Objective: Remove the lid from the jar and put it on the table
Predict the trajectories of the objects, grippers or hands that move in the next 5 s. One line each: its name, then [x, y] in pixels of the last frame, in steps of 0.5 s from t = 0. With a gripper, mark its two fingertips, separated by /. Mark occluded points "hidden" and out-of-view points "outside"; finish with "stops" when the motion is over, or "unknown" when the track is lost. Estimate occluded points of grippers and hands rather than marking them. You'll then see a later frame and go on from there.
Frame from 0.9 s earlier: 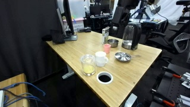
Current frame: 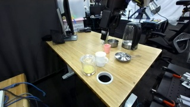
clear glass lid: [88, 58] [88, 58] [88, 58] [88, 58] [88, 58] [88, 58] [88, 58] [87, 58] [87, 57] [89, 51] [101, 51]
gripper: [111, 36]/[104, 39] [110, 34]/[102, 38] [99, 37]/[91, 44] [90, 46]/[82, 54] [90, 50]/[81, 58] [92, 53]/[84, 61] [90, 55]/[84, 60] [88, 55]/[85, 58] [89, 54]/[86, 57] [87, 46]/[83, 48] [101, 46]/[98, 48]

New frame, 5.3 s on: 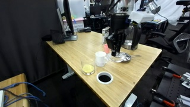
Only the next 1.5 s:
clear glass lid: [115, 57] [120, 66] [118, 75] [118, 75]
gripper: [116, 53]/[112, 55] [122, 62]/[119, 64] [118, 67]/[112, 70] [114, 57]/[104, 60]

